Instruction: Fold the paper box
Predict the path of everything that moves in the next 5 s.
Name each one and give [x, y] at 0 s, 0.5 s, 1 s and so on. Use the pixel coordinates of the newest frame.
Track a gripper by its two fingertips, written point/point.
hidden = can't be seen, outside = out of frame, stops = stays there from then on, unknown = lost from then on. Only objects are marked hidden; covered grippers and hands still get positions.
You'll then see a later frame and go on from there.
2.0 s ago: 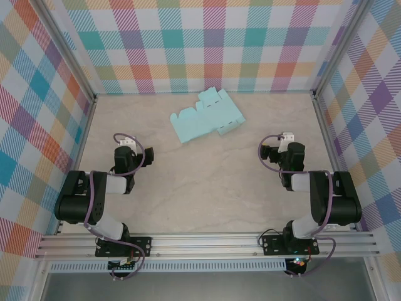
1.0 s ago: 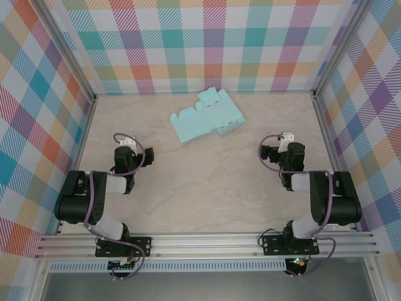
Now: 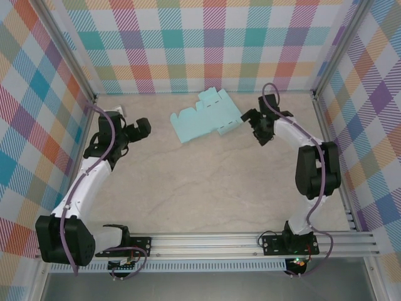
light blue paper box: [207, 117] [207, 117] [205, 127] [201, 144] [199, 151] [199, 156] [200, 157] [203, 152] stops
robot's left gripper: [124, 130]/[146, 123] [135, 142]/[156, 138] [134, 141]/[155, 137] [143, 137]/[161, 131] [157, 154]/[174, 147] [161, 154]/[173, 150] [173, 152]/[173, 152] [168, 150]/[168, 150] [176, 151]/[176, 151] [175, 151]/[175, 151] [172, 155]/[172, 155]
robot's right gripper: [246, 121]/[258, 138] [232, 122]/[238, 135] [237, 127]/[237, 127] [234, 130]/[234, 130] [230, 139]/[231, 139] [231, 140]/[232, 140] [229, 141]/[233, 141] [223, 138]/[232, 137] [199, 134]/[211, 144] [195, 119]/[203, 134] [196, 123]/[201, 132]

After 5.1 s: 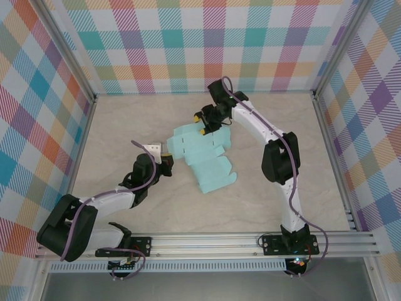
light blue paper box: [204, 154] [203, 153] [201, 150] [202, 150] [206, 152] [213, 153] [218, 155] [216, 153] stops
robot's left gripper: [171, 155]/[171, 155] [170, 155]/[170, 155] [168, 155]/[168, 155] [167, 153]/[167, 153] [156, 157]/[171, 156] [152, 161]/[172, 160] [170, 157]/[187, 158] [175, 155]/[191, 158] [184, 155]/[197, 158] [180, 166]/[193, 169] [171, 173]/[189, 180]
robot's right gripper: [196, 122]/[200, 131] [196, 115]/[200, 125] [196, 118]/[200, 127] [196, 122]/[197, 126] [200, 127]/[201, 127] [199, 136]/[199, 137] [197, 137]/[198, 138] [197, 134]/[197, 134] [197, 134]/[198, 134] [198, 133]/[198, 133] [198, 137]/[199, 137]

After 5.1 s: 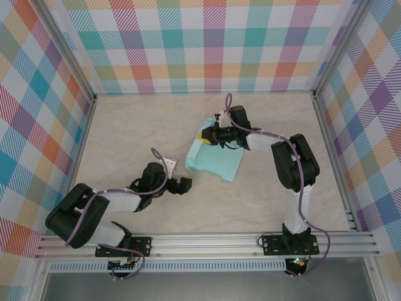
light blue paper box: [215, 152] [217, 156] [218, 157] [220, 160] [221, 163] [222, 167] [220, 173] [217, 179] [214, 186] [216, 184] [211, 185]
robot's left gripper: [174, 172]/[191, 179] [184, 164]/[199, 172] [186, 161]/[200, 168] [192, 163]/[203, 169] [191, 161]/[198, 163] [193, 156]/[199, 157] [193, 152]/[194, 152] [203, 148]/[204, 149] [203, 164]/[204, 165] [201, 162]/[205, 166] [193, 164]/[200, 170]
robot's right gripper: [198, 138]/[199, 138] [199, 141]/[200, 142] [201, 141]/[201, 141] [201, 144]/[201, 144] [203, 142]/[203, 143] [211, 142]/[211, 143] [215, 143]/[219, 148] [250, 119]/[260, 124] [227, 156]/[237, 156] [217, 163]/[225, 162] [217, 164]/[223, 163]

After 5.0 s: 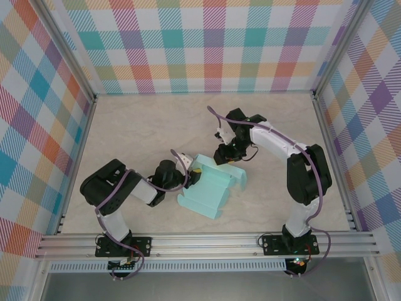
light blue paper box: [211, 185] [211, 184] [207, 184] [202, 182] [199, 180] [197, 179] stops
robot's left gripper: [193, 164]/[201, 170] [194, 160]/[199, 164] [197, 160]/[199, 162] [197, 158]/[198, 159] [196, 157]/[198, 157] [196, 155]/[199, 156] [191, 156]/[198, 160] [186, 154]/[195, 159] [185, 154]/[193, 158] [191, 156]/[193, 158] [191, 156]/[193, 157]
robot's right gripper: [217, 164]/[223, 163] [217, 164]/[223, 163] [214, 165]/[220, 163] [210, 166]/[216, 166] [209, 164]/[214, 165] [207, 165]/[213, 166] [207, 166]/[212, 167] [208, 167]/[213, 168] [208, 167]/[214, 167] [207, 166]/[213, 167] [205, 166]/[210, 167]

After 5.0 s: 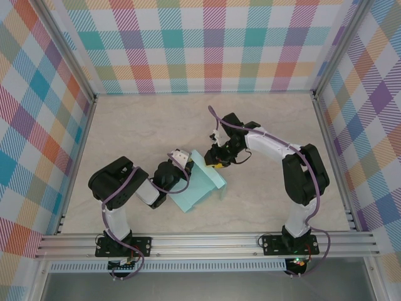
light blue paper box: [194, 180] [194, 179] [194, 175] [193, 171] [193, 170] [192, 170] [192, 168] [190, 166] [192, 164] stops
robot's left gripper: [192, 156]/[193, 157] [191, 155]/[192, 156] [186, 153]/[187, 154] [181, 150]/[182, 151] [182, 151]/[183, 152] [183, 151]/[184, 151] [182, 151]/[183, 151] [178, 150]/[179, 150] stops
robot's right gripper: [205, 166]/[210, 167] [204, 164]/[210, 165] [212, 145]/[222, 145] [237, 157]/[248, 153] [229, 158]/[235, 150] [219, 163]/[222, 156] [213, 161]/[217, 154] [207, 154]/[214, 149] [209, 150]/[215, 145] [210, 146]/[216, 142] [209, 154]/[215, 147]

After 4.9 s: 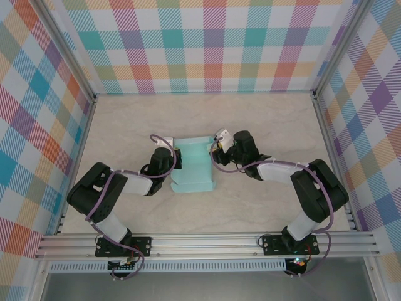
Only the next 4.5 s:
light blue paper box: [194, 164] [192, 166] [197, 164] [196, 164] [201, 165] [203, 169] [204, 173] stops
robot's left gripper: [178, 150]/[178, 150] [178, 150]/[179, 150] [180, 150]/[180, 150] [181, 148]/[182, 148] [183, 150]/[184, 150] [183, 152]/[193, 153] [164, 142]/[181, 145] [182, 150]/[194, 152] [191, 151]/[197, 152] [195, 149]/[201, 150]
robot's right gripper: [209, 151]/[215, 146] [210, 157]/[215, 148] [213, 152]/[218, 146] [210, 153]/[216, 147] [211, 148]/[217, 144] [215, 145]/[218, 144] [211, 148]/[213, 146] [199, 157]/[201, 152] [199, 156]/[204, 150] [202, 161]/[208, 155]

